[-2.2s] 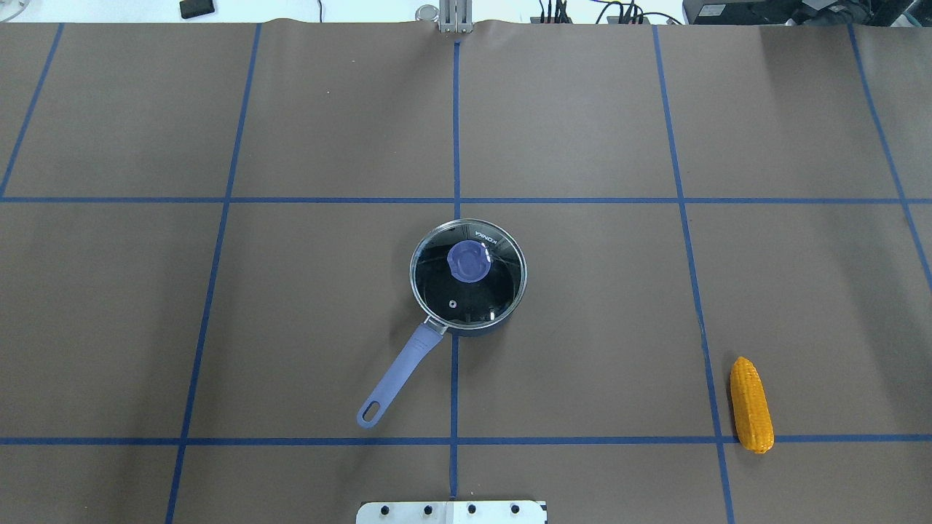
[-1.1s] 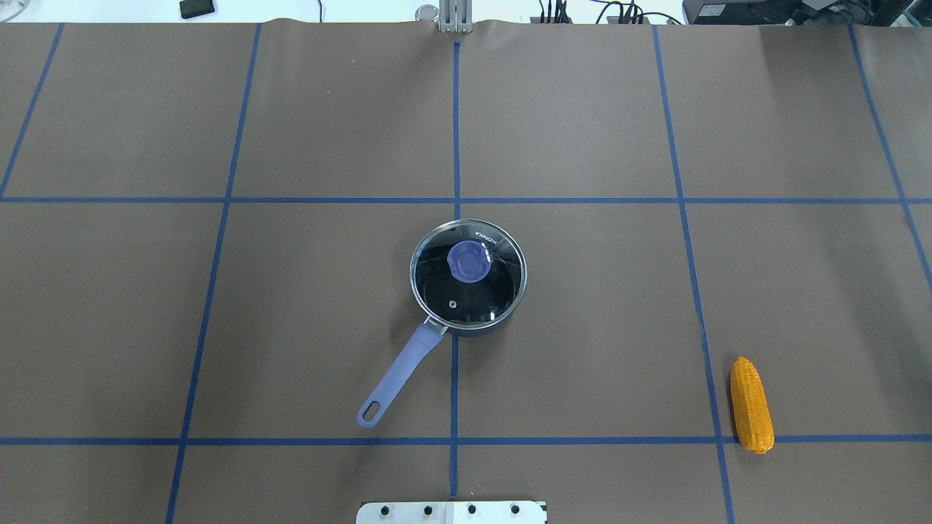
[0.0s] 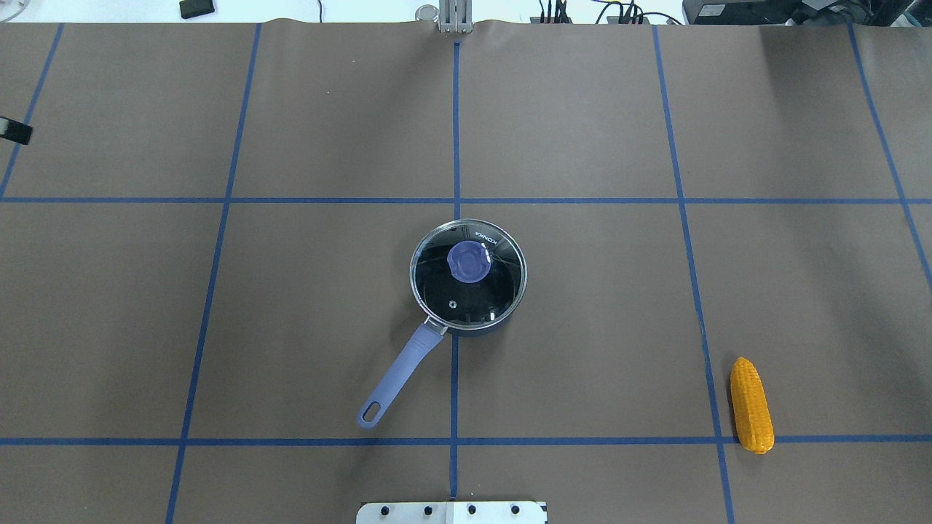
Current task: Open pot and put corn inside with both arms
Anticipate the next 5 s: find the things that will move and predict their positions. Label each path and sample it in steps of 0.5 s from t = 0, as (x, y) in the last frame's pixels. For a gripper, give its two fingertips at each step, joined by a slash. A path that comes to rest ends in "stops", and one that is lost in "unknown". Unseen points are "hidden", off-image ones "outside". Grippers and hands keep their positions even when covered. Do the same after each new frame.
glass lid with blue knob: (467, 272) (467, 272) (467, 272) (467, 272) (469, 272) (475, 271) (446, 267) (341, 256) (217, 258) (98, 262) (97, 273)
robot's left gripper: outside/(37, 139) (201, 153)/(259, 153) (359, 221)/(423, 215) (445, 255)/(506, 247) (445, 264)/(505, 257) (456, 265)/(495, 261) (438, 265)/(480, 264) (315, 243)/(358, 252) (148, 221)/(184, 240) (76, 245)/(103, 267) (74, 259)/(95, 281)
robot's right gripper: outside (930, 149)/outside (925, 153)/outside (924, 154)/outside (923, 155)/outside (921, 156)/outside (920, 155)/outside (913, 157)/outside (874, 165)/(927, 154) (866, 169)/(919, 158) (866, 168)/(919, 158)

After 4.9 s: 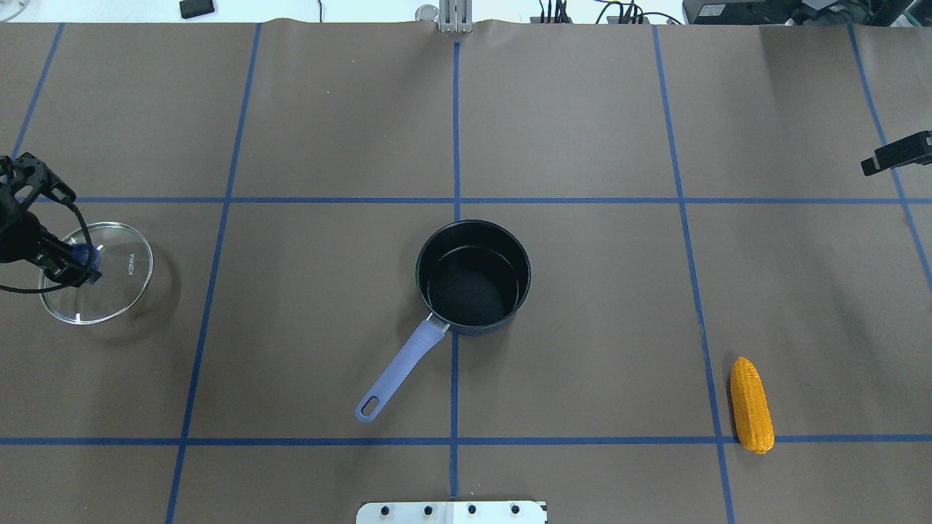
yellow corn cob: (751, 405) (751, 405) (751, 405) (751, 405) (751, 405) (751, 405) (751, 405) (753, 399) (741, 367) (664, 314) (547, 267)
robot's left gripper: (74, 257)/(96, 279) (76, 260)/(97, 281) (14, 211)/(52, 238) outside outside outside outside outside outside outside outside
robot's right gripper: (866, 168)/(919, 158) (866, 169)/(918, 158) (861, 170)/(913, 160) (832, 202)/(885, 194) (778, 278)/(836, 272) (727, 359)/(784, 355) (720, 397)/(771, 393) (734, 406)/(768, 402) (726, 369)/(748, 367) (651, 312)/(673, 311) (528, 265)/(551, 265)

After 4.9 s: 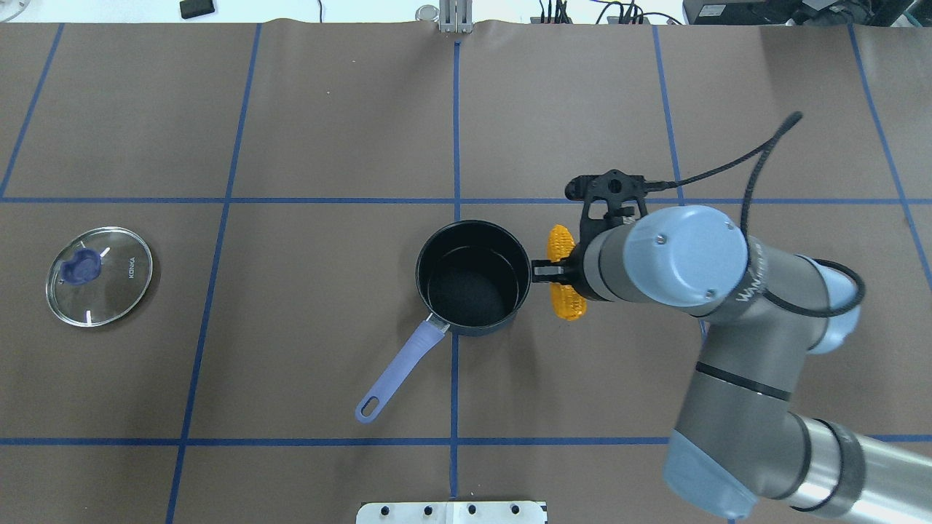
yellow corn cob: (566, 272) (487, 257) (475, 283) stops
robot's right gripper: (551, 274)/(574, 273) (470, 249)/(494, 249) (452, 230)/(506, 232) (539, 130)/(600, 129) (750, 64)/(807, 52) outside outside outside outside outside outside

